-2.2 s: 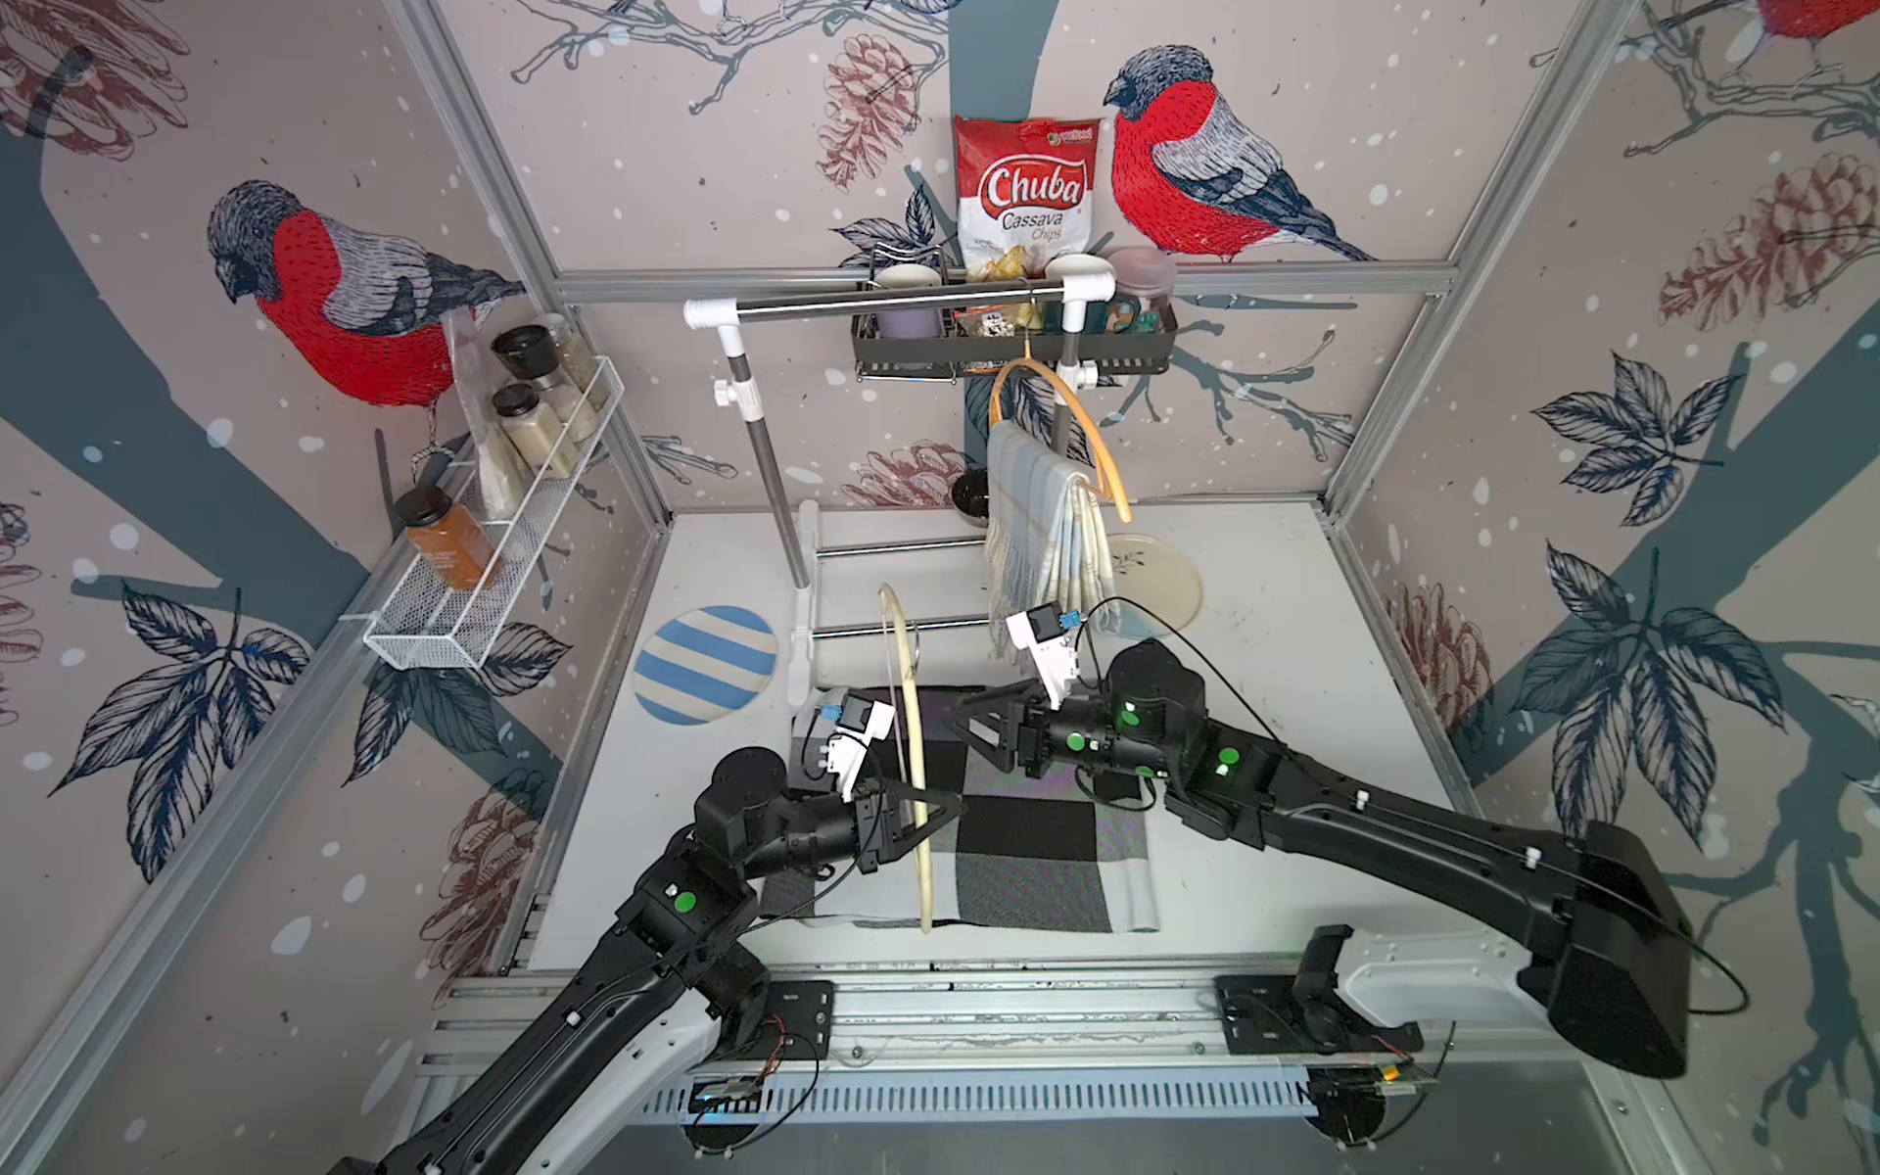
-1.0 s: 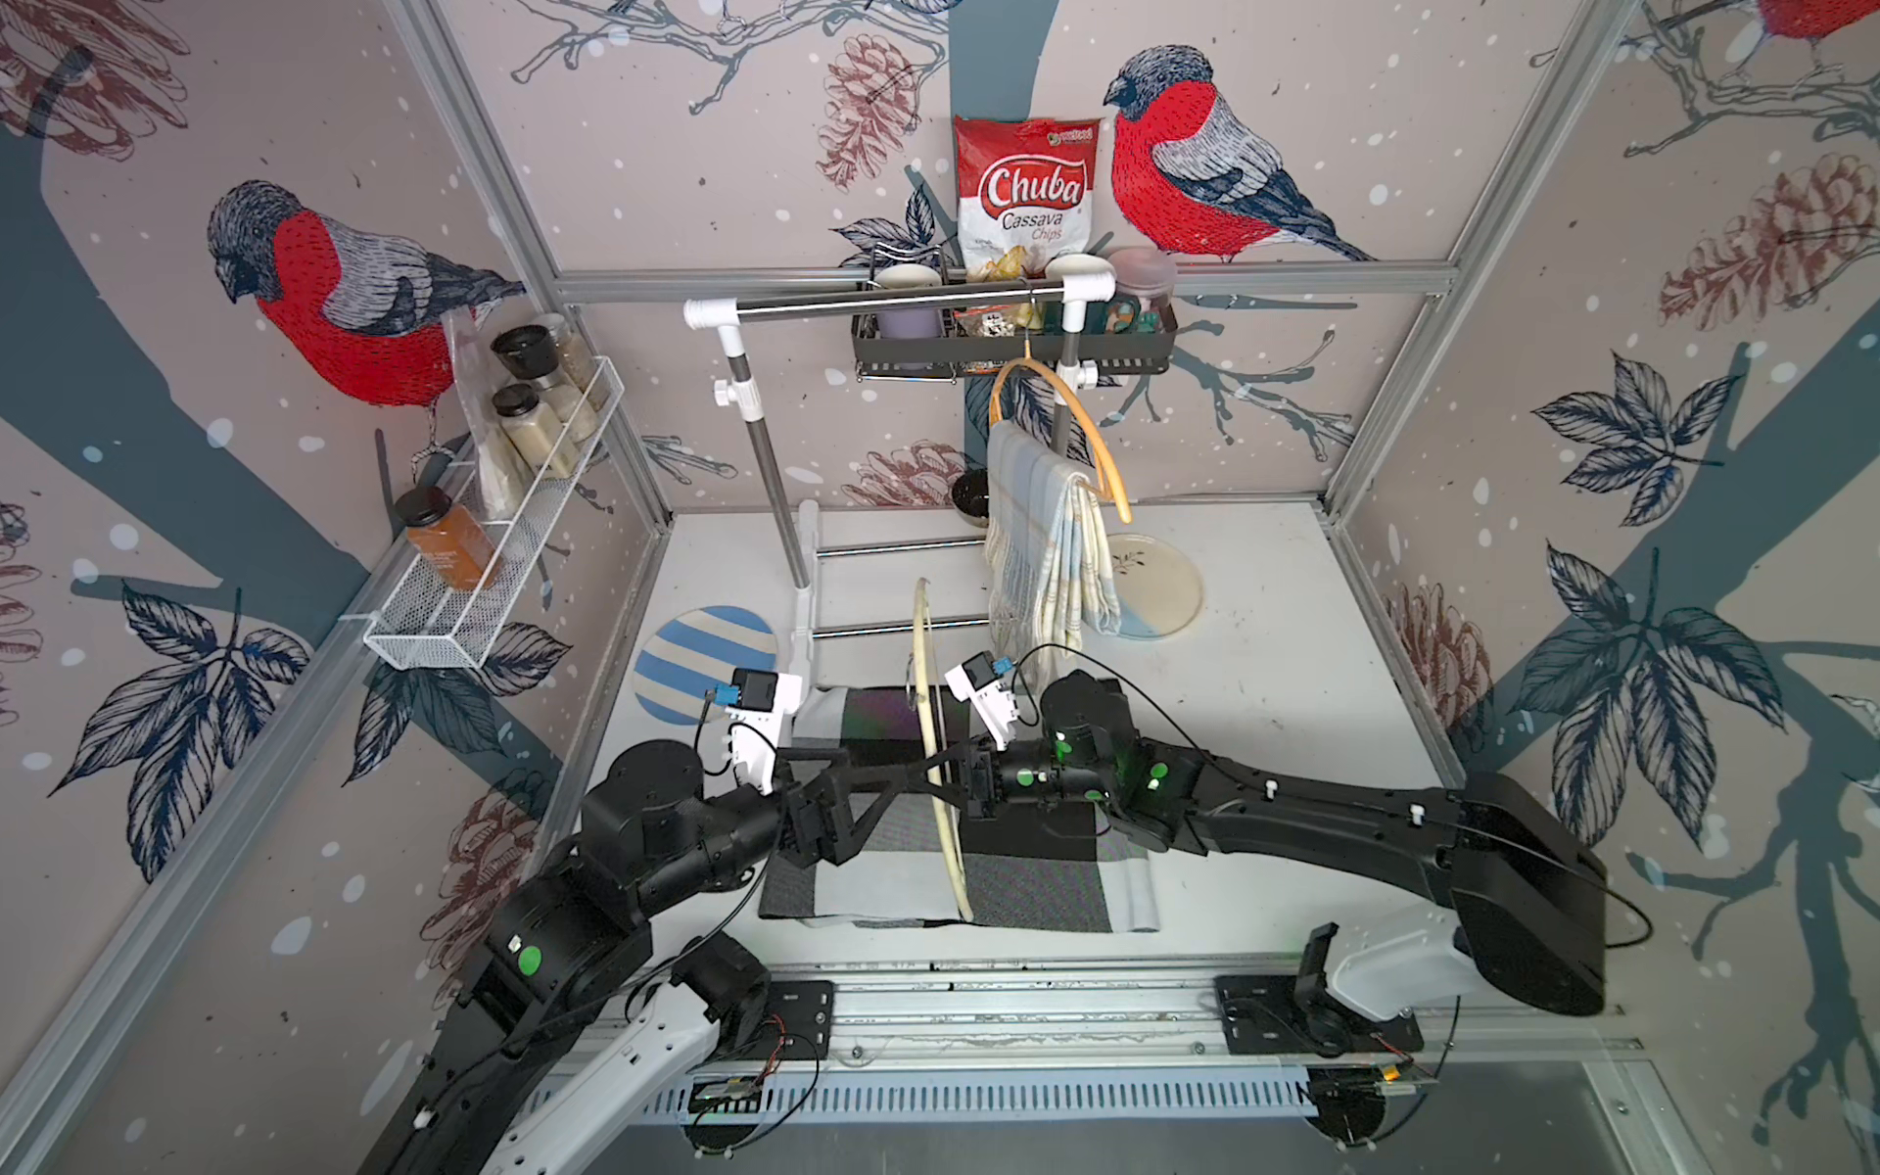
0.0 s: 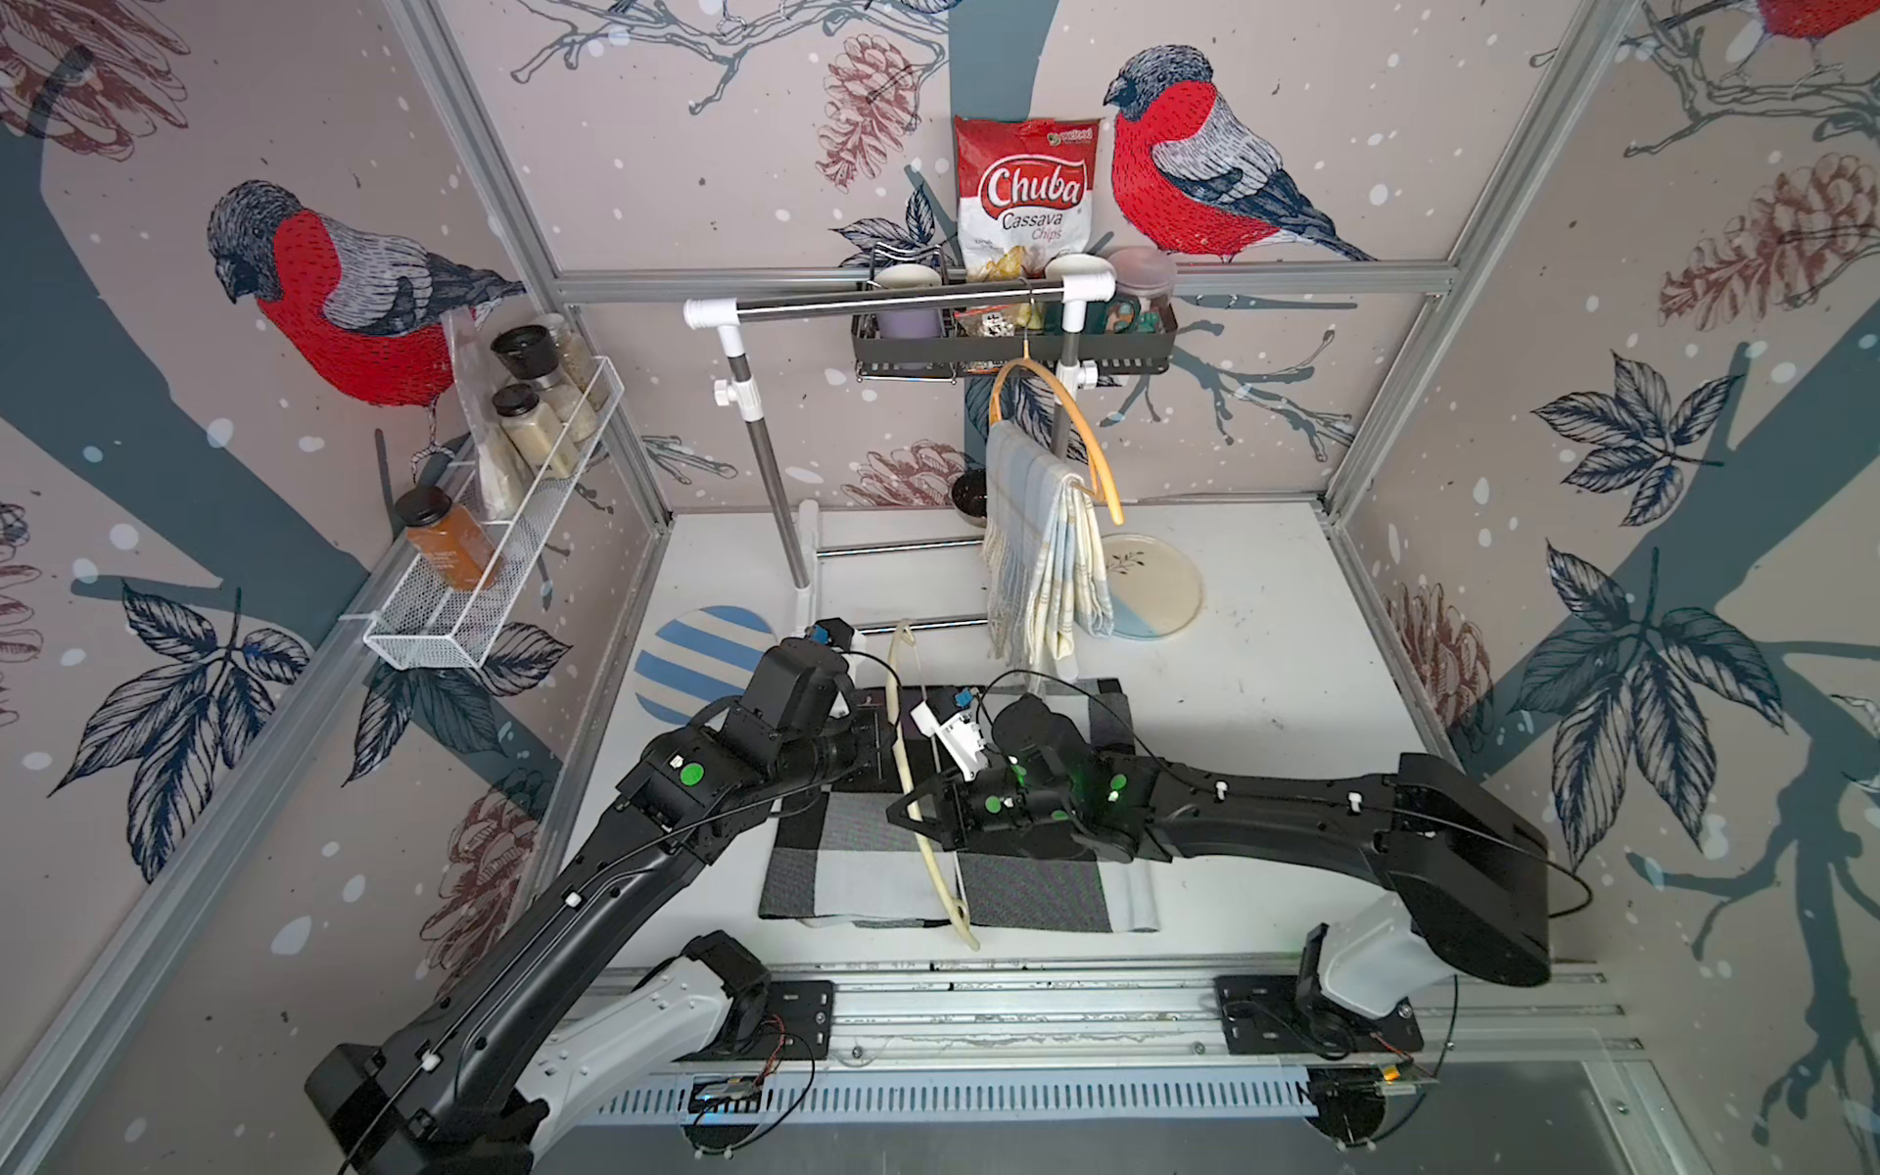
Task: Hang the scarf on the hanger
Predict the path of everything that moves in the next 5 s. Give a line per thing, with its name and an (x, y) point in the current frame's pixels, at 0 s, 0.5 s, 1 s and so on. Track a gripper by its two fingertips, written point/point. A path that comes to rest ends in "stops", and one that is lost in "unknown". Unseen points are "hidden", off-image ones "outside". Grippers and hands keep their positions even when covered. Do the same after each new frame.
black and grey checkered scarf: (958, 811) (958, 811) (954, 810) (944, 808) (927, 809) stops
cream hanger: (922, 787) (915, 774) (925, 791) (930, 793) (939, 797) (949, 802) (949, 799) (949, 799) (952, 799) (955, 799) (972, 799)
robot's left gripper: (885, 732)/(893, 732) (876, 727)/(878, 726) (890, 734)/(892, 733) (892, 727)/(894, 726) (906, 733)/(908, 732) (915, 740)/(916, 740) (911, 738)/(913, 738) (911, 737)/(913, 737) (916, 736)/(917, 736) (916, 735)/(926, 731) (977, 698)/(992, 680)
robot's right gripper: (889, 816)/(893, 814) (917, 780)/(952, 765) (1114, 764)/(1166, 784) (1043, 780)/(1047, 781) (916, 765)/(921, 766) (919, 738)/(923, 739) (994, 719)/(1023, 721) (992, 728)/(1004, 727) (927, 707)/(939, 706) (978, 703)/(1011, 705) (991, 659)/(1026, 682)

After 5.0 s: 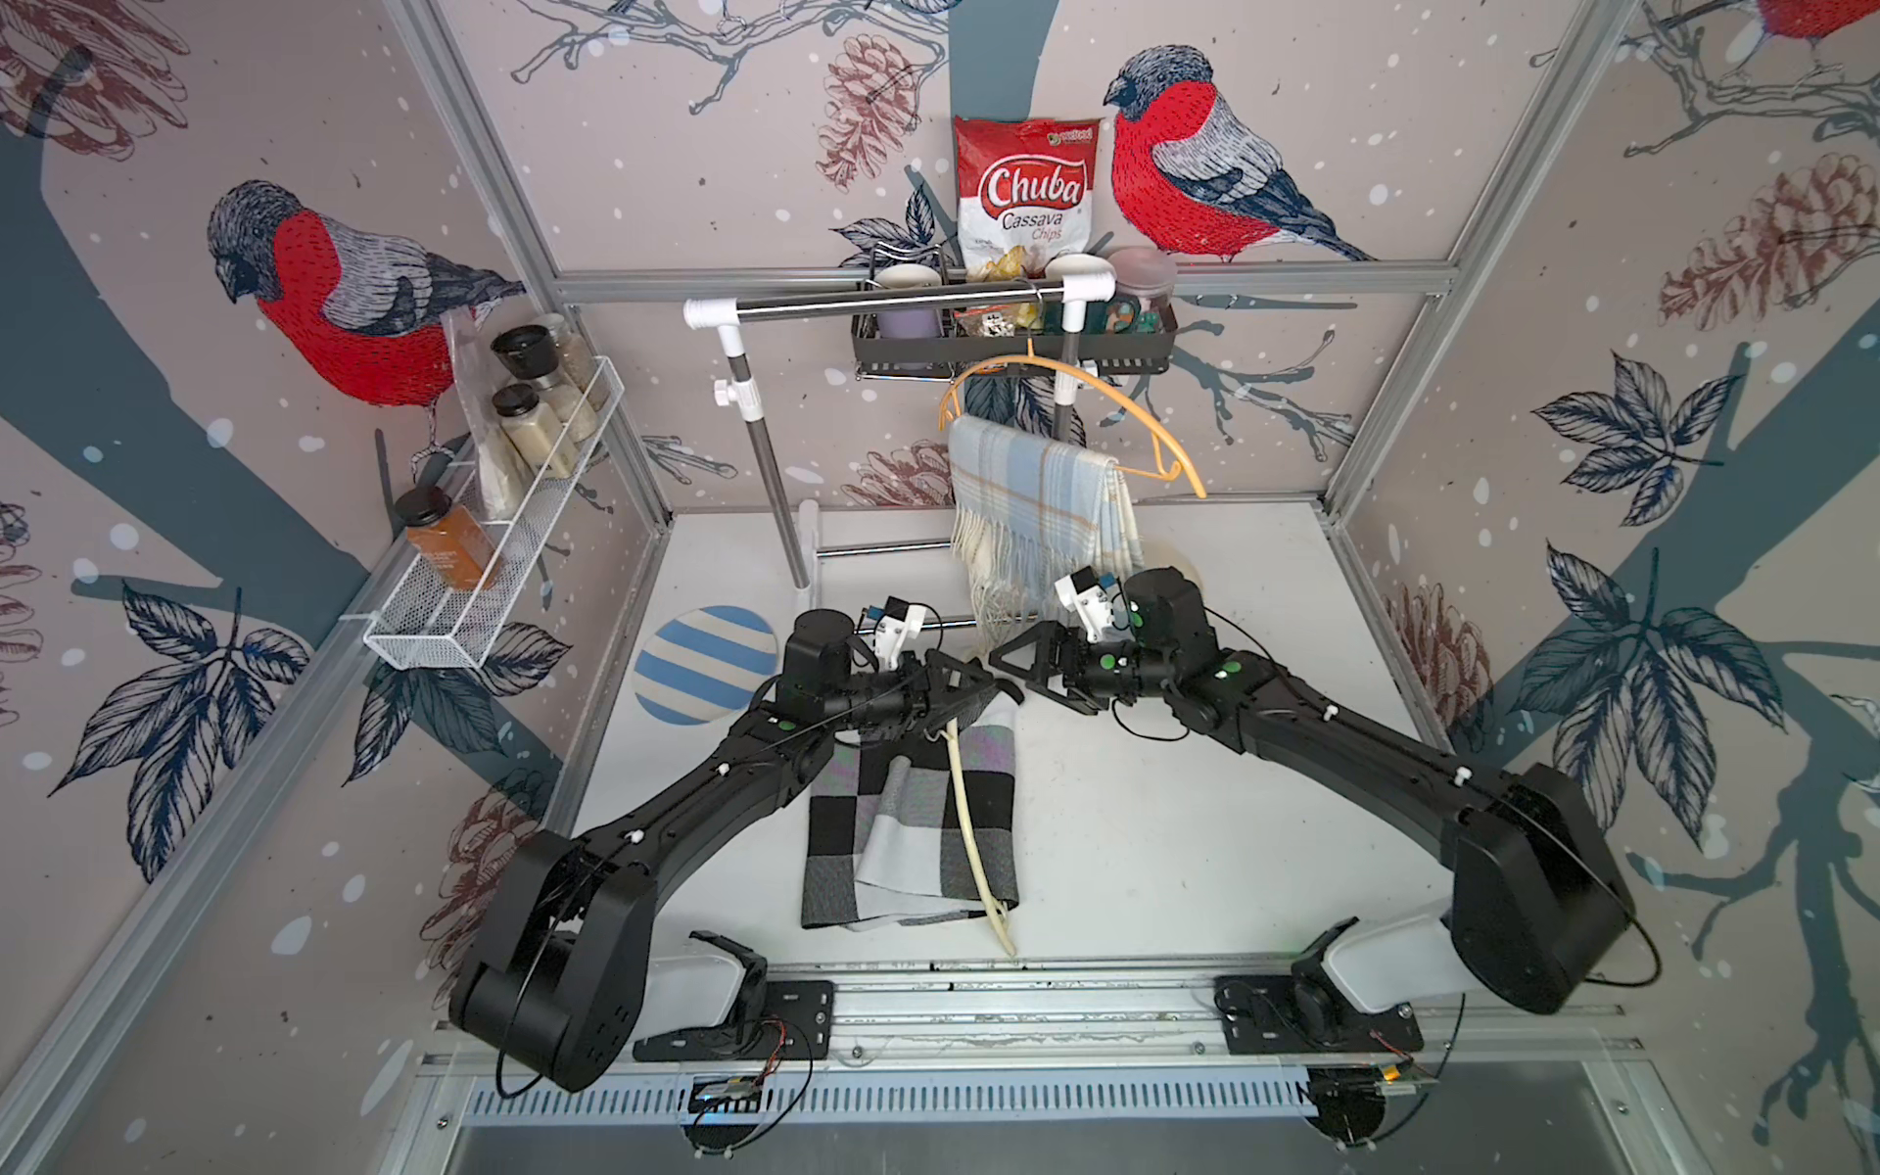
black and grey checkered scarf: (913, 805) (913, 805) (913, 805) (913, 805) (913, 805) (912, 802) (908, 793) (888, 799) (896, 794) (939, 765) (969, 778)
cream hanger: (972, 799) (1010, 796) (1037, 796) (1041, 796) (1041, 796) (1035, 797) (1031, 799) (1017, 803) (1024, 770) (1044, 735) (1063, 749)
robot's left gripper: (977, 698)/(992, 680) (1046, 673)/(1049, 648) (1038, 682)/(1051, 661) (959, 680)/(989, 664) (857, 763)/(913, 754) (912, 738)/(927, 737) (875, 735)/(877, 734) (826, 747)/(829, 746) (829, 755)/(831, 754) (881, 735)/(883, 734) (917, 755)/(919, 754)
robot's right gripper: (991, 659)/(1026, 682) (1032, 656)/(1066, 691) (1043, 675)/(1078, 710) (1057, 708)/(1087, 728) (1075, 741)/(1081, 744) (1069, 740)/(1072, 742) (1063, 746)/(1066, 748) (1052, 745)/(1055, 747) (1058, 702)/(1061, 704) (1089, 657)/(1092, 659) (1103, 665)/(1106, 668)

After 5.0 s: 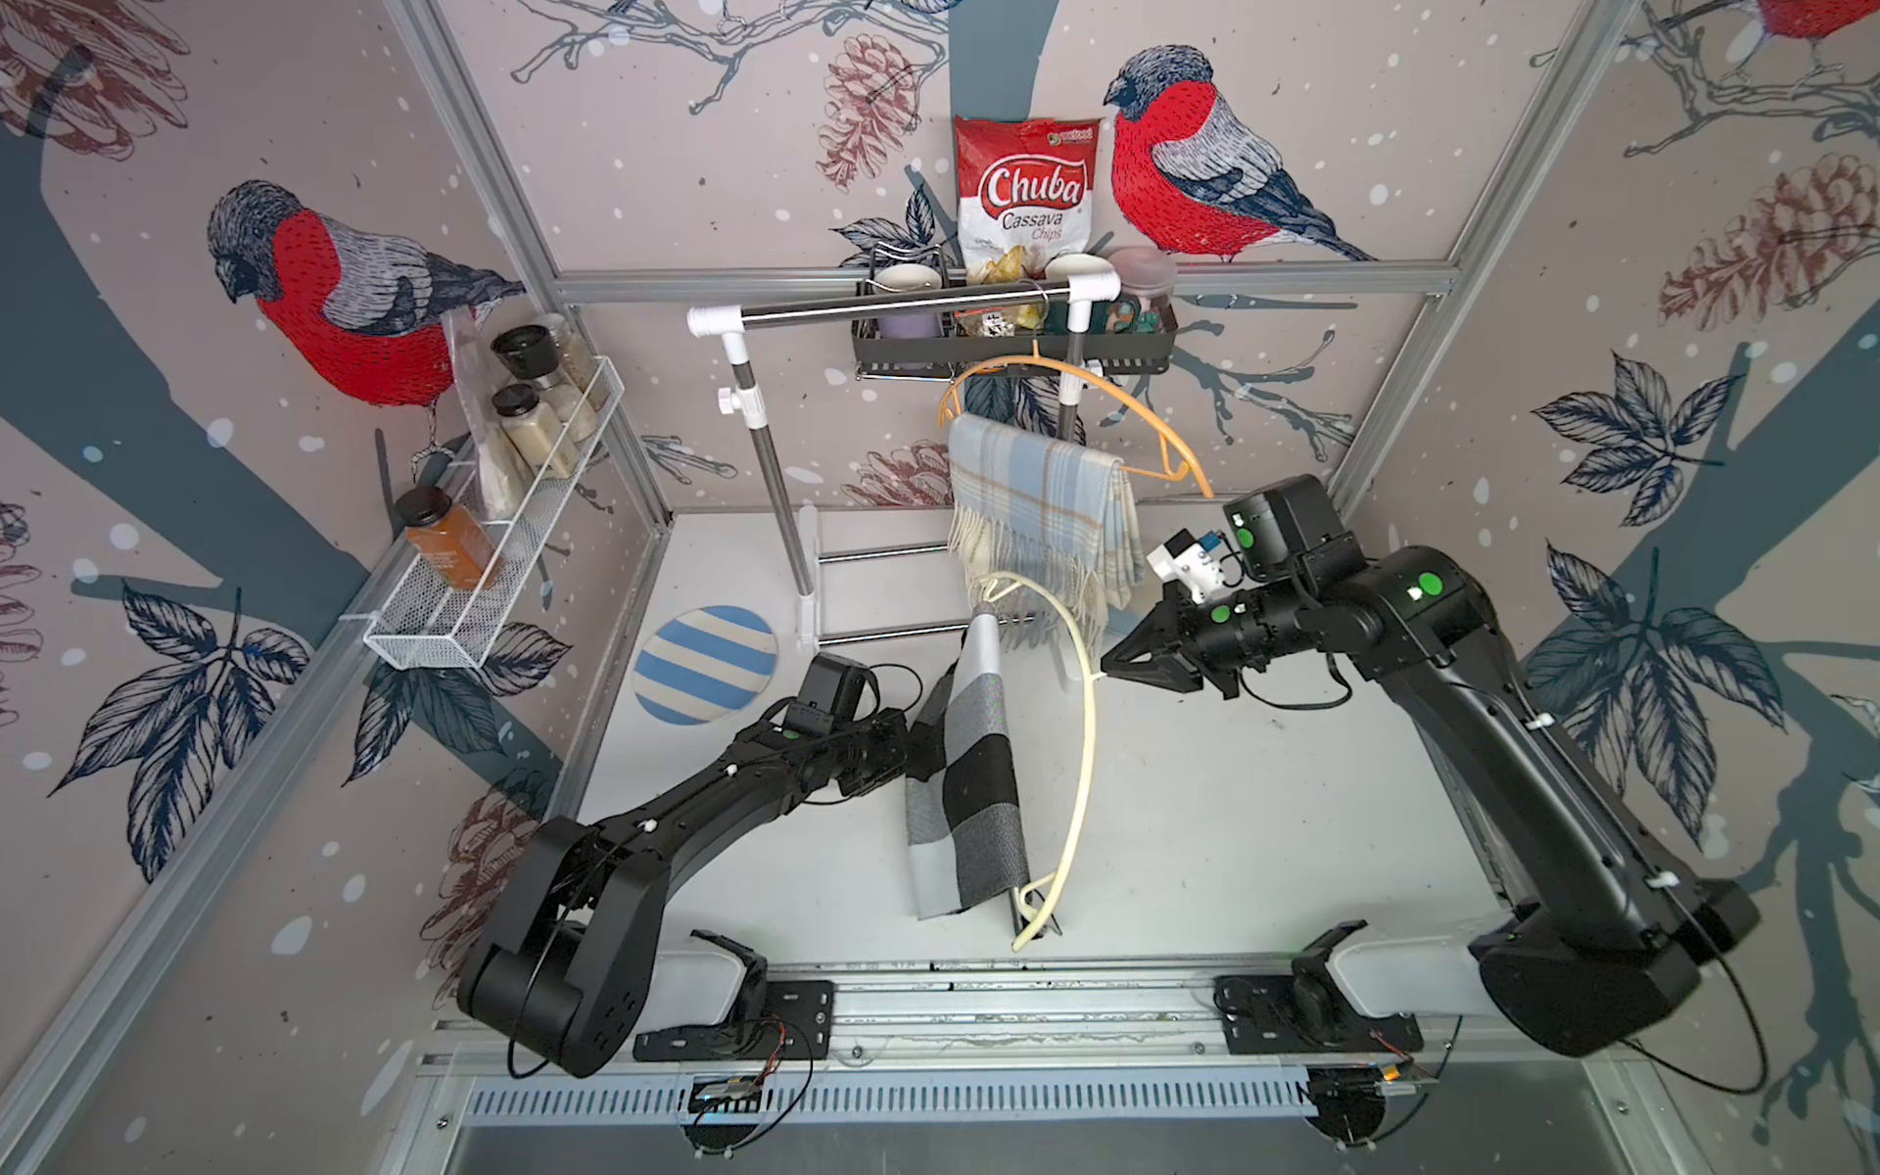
black and grey checkered scarf: (969, 778) (990, 778) (1007, 799) (1003, 771) (999, 751) (1001, 748) (983, 733) (912, 672) (867, 623) (914, 578) (840, 530)
cream hanger: (1063, 749) (1069, 749) (1075, 761) (1064, 741) (1061, 725) (1058, 723) (1030, 707) (925, 619) (846, 491) (886, 455) (834, 403)
robot's left gripper: (917, 755)/(919, 754) (933, 768)/(935, 767) (849, 679)/(892, 663) (1009, 723)/(1063, 751) (1039, 770)/(1082, 798) (1070, 800)/(1078, 805) (1035, 785)/(1041, 788) (949, 639)/(954, 639) (894, 500)/(898, 496) (912, 446)/(914, 441) (862, 394)/(862, 390)
robot's right gripper: (1103, 665)/(1106, 668) (1110, 659)/(1113, 662) (1115, 672)/(1119, 674) (1100, 652)/(1104, 654) (1098, 641)/(1102, 644) (1098, 641)/(1102, 643) (1114, 549)/(1164, 581) (1188, 524)/(1228, 542) (1184, 558)/(1220, 574) (1177, 570)/(1214, 586) (1175, 575)/(1209, 592)

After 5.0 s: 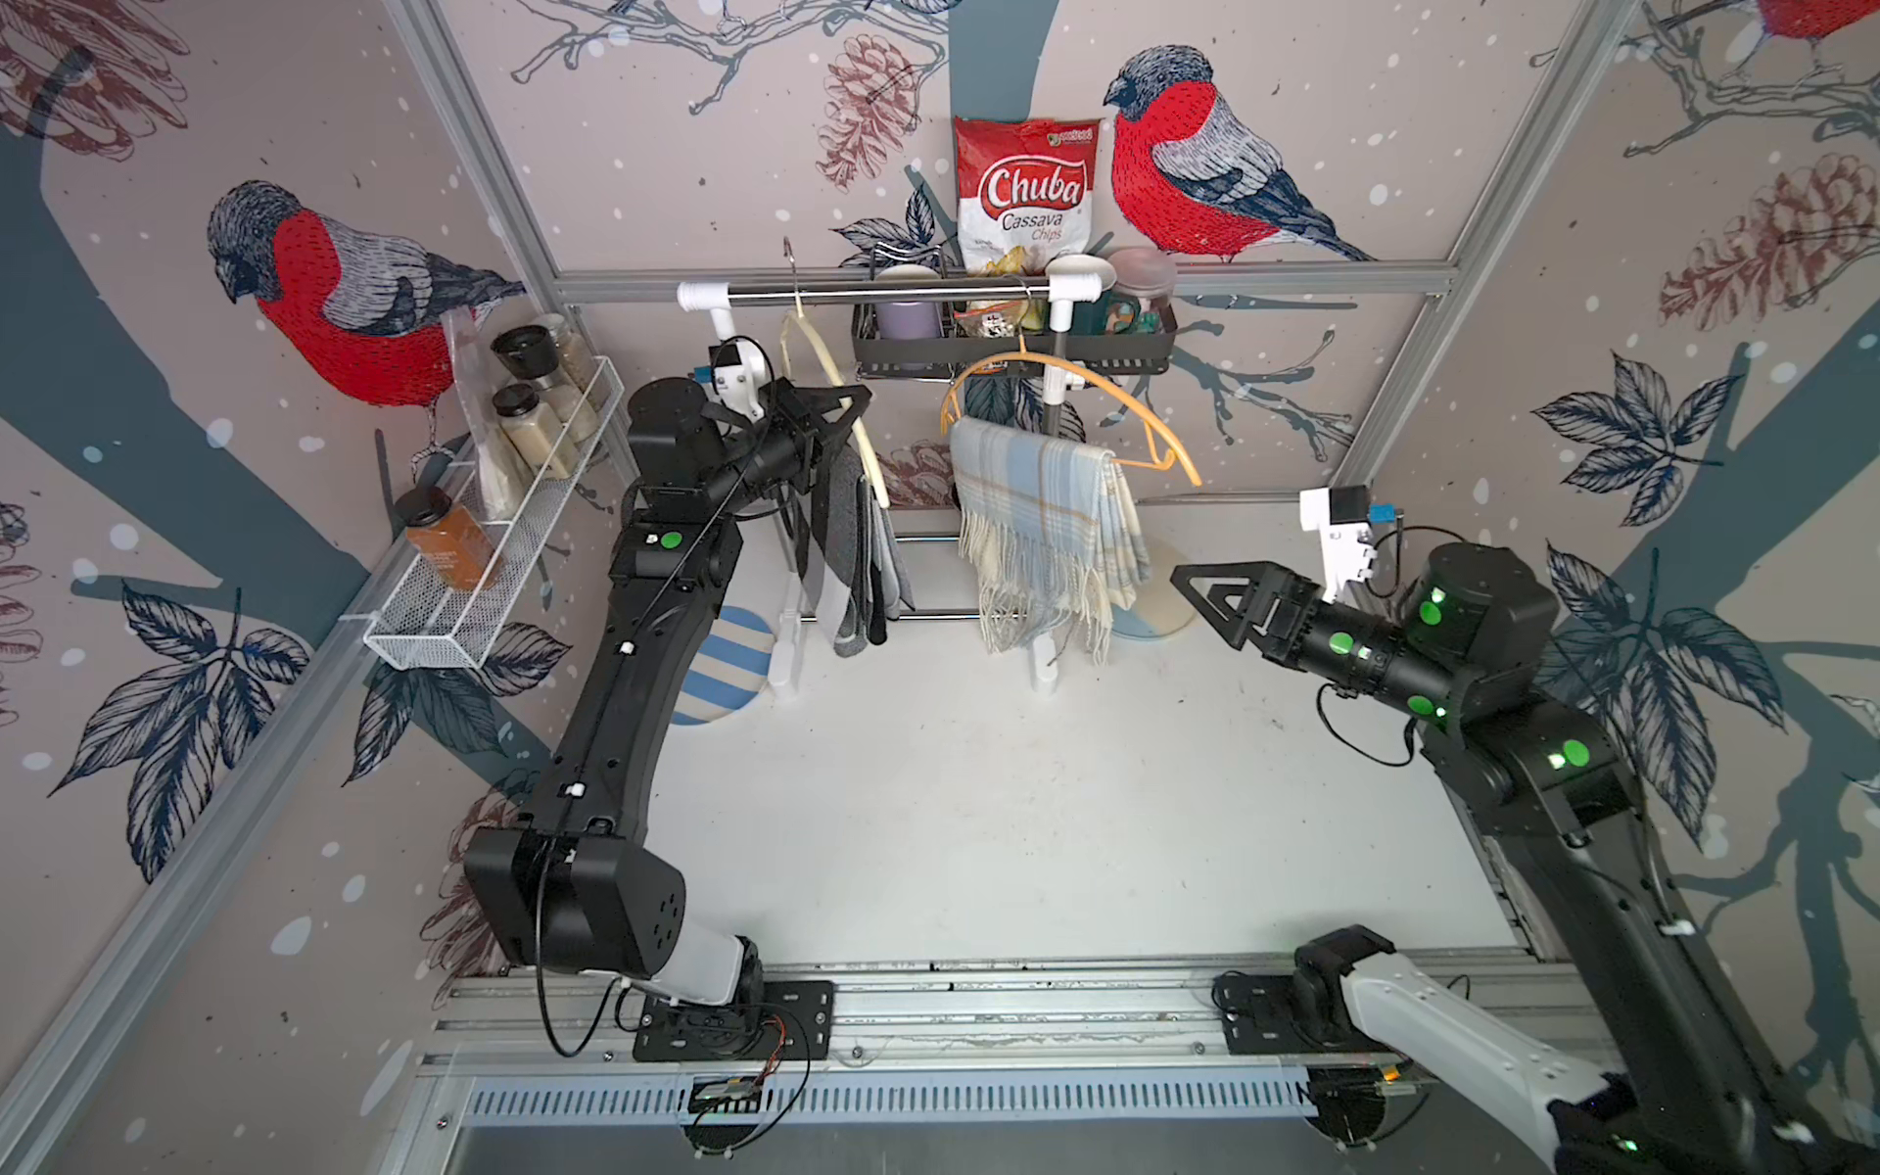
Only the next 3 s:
black and grey checkered scarf: (840, 532) (830, 512) (801, 486) (850, 507) (821, 497) (832, 501) (814, 490)
robot's left gripper: (864, 395)/(864, 391) (869, 450)/(872, 421) (747, 678)/(803, 640) (686, 727)/(757, 701) (719, 674)/(788, 664) stops
robot's right gripper: (1176, 573)/(1210, 591) (1168, 583)/(1200, 602) (1184, 654)/(1250, 671) (1278, 705)/(1353, 742) (1242, 664)/(1322, 687) (1251, 646)/(1326, 667) (1243, 650)/(1318, 669)

